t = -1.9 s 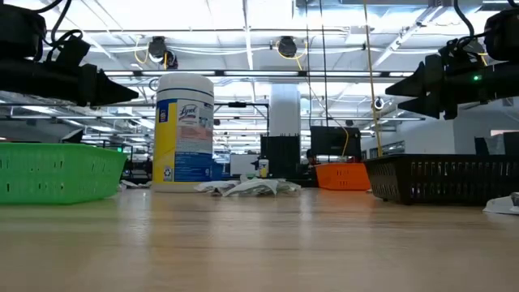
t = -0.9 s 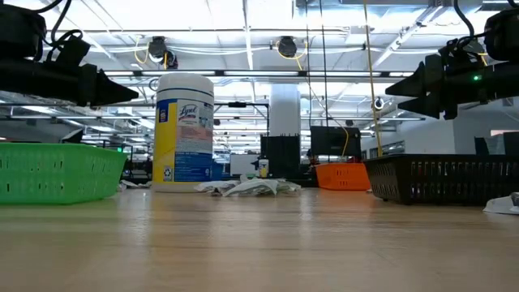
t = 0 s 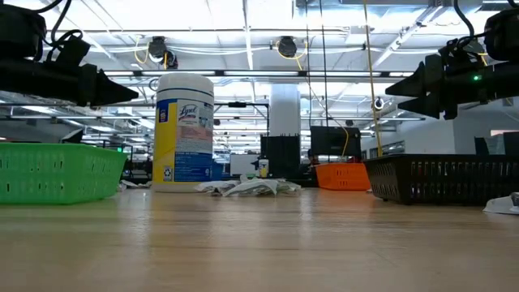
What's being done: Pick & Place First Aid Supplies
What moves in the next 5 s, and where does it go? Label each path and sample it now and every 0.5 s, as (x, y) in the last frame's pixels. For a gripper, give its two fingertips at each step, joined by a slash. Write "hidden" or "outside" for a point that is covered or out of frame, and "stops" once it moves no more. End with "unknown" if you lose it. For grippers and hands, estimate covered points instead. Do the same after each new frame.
robot's left gripper: (132, 98)/(140, 95) (133, 97)/(140, 94) (128, 81)/(136, 76) (115, 80)/(131, 73) (85, 95)/(105, 93) (70, 105)/(91, 105) (67, 126)/(86, 129) (67, 138)/(87, 141) (34, 155)/(59, 163) (35, 176)/(58, 184) (33, 187)/(52, 191)

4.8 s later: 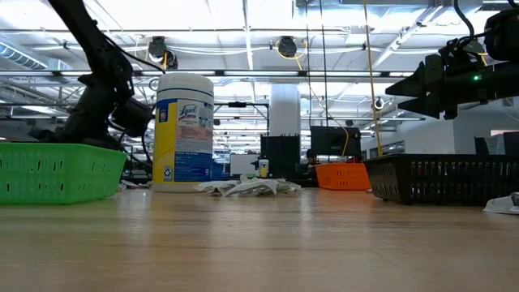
robot's left gripper: (33, 185)/(53, 191) (39, 188)/(47, 190) (55, 184)/(55, 184) (96, 154)/(96, 154) (137, 145)/(137, 145) (183, 144)/(183, 144) (200, 155)/(200, 155) (188, 156)/(203, 153) (177, 146)/(194, 143) (143, 149)/(160, 148) (99, 153)/(117, 156)

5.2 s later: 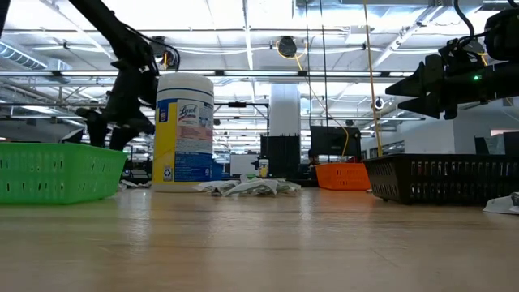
robot's left gripper: (90, 156)/(106, 161) (75, 165)/(84, 171) (75, 174)/(84, 182) (76, 177)/(80, 181) (78, 183)/(78, 184) (95, 160)/(95, 160) (132, 148)/(132, 148) (190, 140)/(190, 140) (202, 154)/(202, 154) (200, 159)/(206, 158) (191, 154)/(209, 151)

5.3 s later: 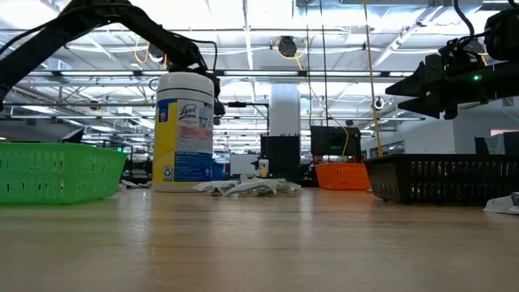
robot's left gripper: (185, 147)/(202, 144) (144, 146)/(165, 142) (95, 147)/(118, 144) (76, 162)/(97, 164) (72, 174)/(90, 180) (80, 176)/(83, 177) (86, 165)/(87, 165) (91, 145)/(91, 145) (135, 146)/(135, 146) (185, 149)/(185, 149) (195, 155)/(195, 155)

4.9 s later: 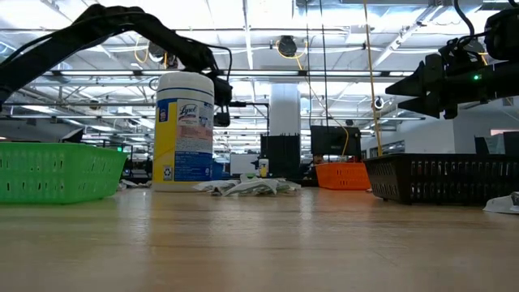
robot's left gripper: (192, 151)/(192, 151) (196, 164)/(198, 164) (189, 159)/(206, 159) (178, 148)/(193, 147) (142, 143)/(157, 140) (108, 141)/(117, 137) (86, 160)/(96, 158) (89, 177)/(87, 176) (89, 186)/(82, 184) (82, 190)/(78, 191) (80, 173)/(80, 173)

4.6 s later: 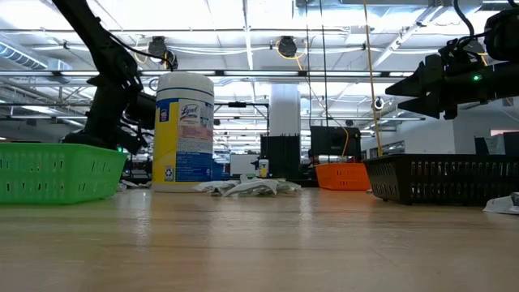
robot's left gripper: (80, 190)/(78, 191) (84, 166)/(84, 166) (117, 148)/(118, 148) (156, 148)/(156, 148) (196, 148)/(197, 148) (203, 168)/(203, 168) (197, 170)/(207, 170) (189, 158)/(206, 157) (160, 150)/(175, 150) (124, 153)/(138, 152) (89, 165)/(106, 164)

